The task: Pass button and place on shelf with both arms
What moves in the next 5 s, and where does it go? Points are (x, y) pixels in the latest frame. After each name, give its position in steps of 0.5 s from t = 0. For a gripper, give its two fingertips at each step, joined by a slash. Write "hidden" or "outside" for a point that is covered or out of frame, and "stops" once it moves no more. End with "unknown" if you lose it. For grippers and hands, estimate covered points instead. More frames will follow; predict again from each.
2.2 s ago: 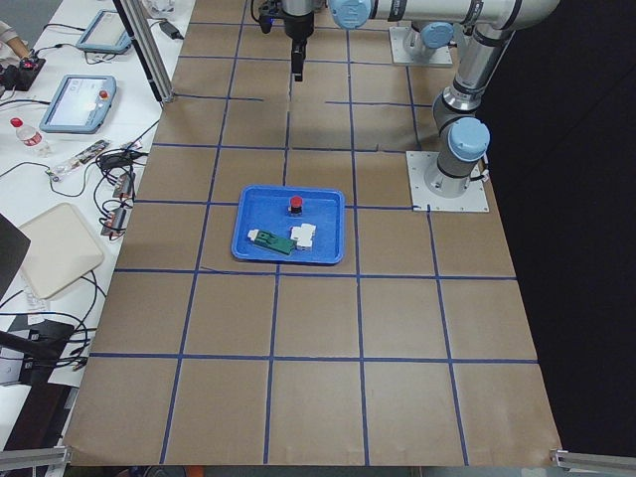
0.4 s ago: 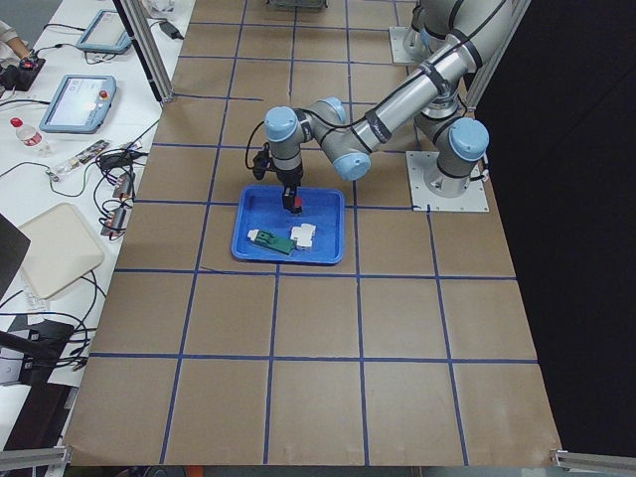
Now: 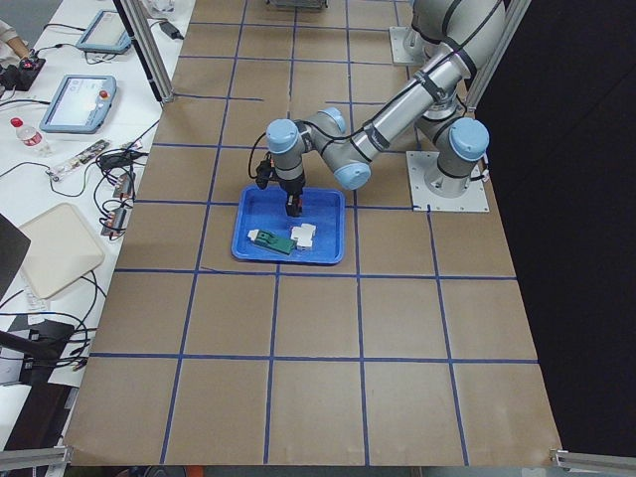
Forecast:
red push button: (295, 206) (291, 199) (288, 194) hidden hidden hidden hidden hidden hidden hidden hidden
robot's left gripper: (296, 215)/(300, 193) (296, 211)/(298, 201) (290, 180)/(292, 170) (285, 100)/(286, 89) (296, 23)/(296, 11) outside outside stops

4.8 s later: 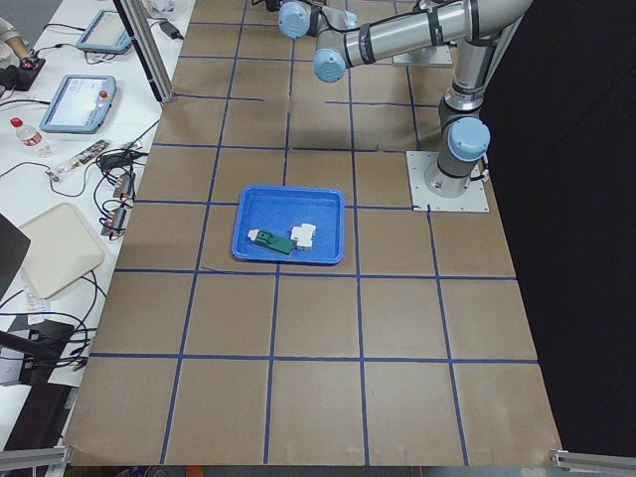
robot's left gripper: outside outside outside outside outside outside (287, 23)/outside (292, 53)/(289, 27) (302, 72)/(300, 52) stops

